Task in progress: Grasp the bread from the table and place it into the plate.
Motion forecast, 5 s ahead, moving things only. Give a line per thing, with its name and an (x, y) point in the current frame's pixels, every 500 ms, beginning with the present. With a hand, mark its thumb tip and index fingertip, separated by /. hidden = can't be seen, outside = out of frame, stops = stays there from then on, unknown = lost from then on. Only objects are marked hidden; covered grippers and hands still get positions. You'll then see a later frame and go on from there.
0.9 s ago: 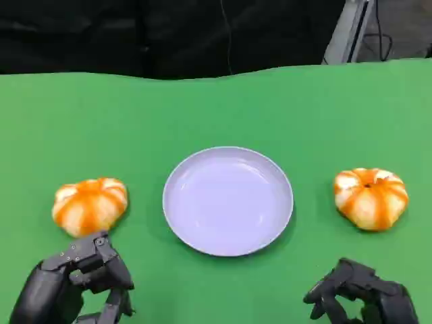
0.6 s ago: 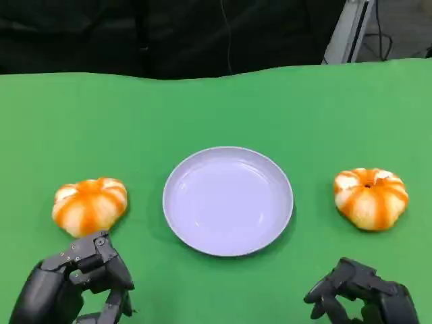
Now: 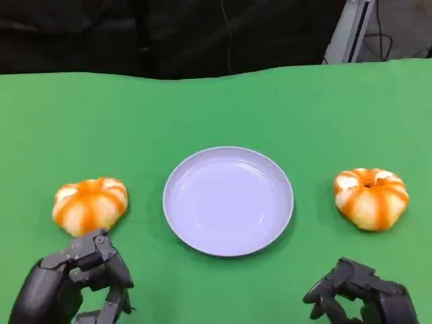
orange striped bread bun: (90, 207) (90, 207) (90, 207) (90, 207) (90, 207) (91, 206) (91, 204) (89, 198) (92, 183) (95, 180) (126, 159)
left robot hand: (129, 312)/(132, 286) (136, 273)/(146, 237) (126, 251)/(134, 182) (121, 241)/(126, 177) (117, 230)/(119, 172) (114, 221)/(117, 173) (115, 211)/(122, 190) (116, 201)/(120, 190) (120, 187)/(123, 178) (123, 184)/(126, 176) (146, 165)/(153, 159)

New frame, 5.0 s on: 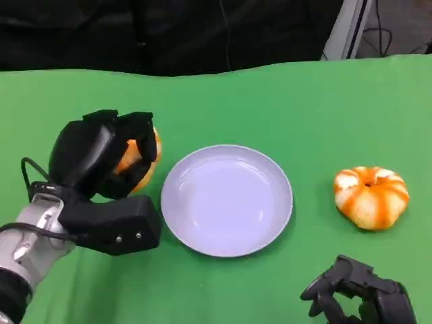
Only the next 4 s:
orange striped bread bun: (126, 159) (167, 158) (204, 176) (218, 192) (229, 204) stops
left robot hand: (146, 165)/(153, 159) (182, 169)/(190, 162) (221, 185)/(226, 179) (224, 203)/(241, 158) (228, 216)/(249, 138) (215, 210)/(221, 131) (172, 215)/(178, 163) (145, 258)/(148, 223) (123, 292)/(125, 271)

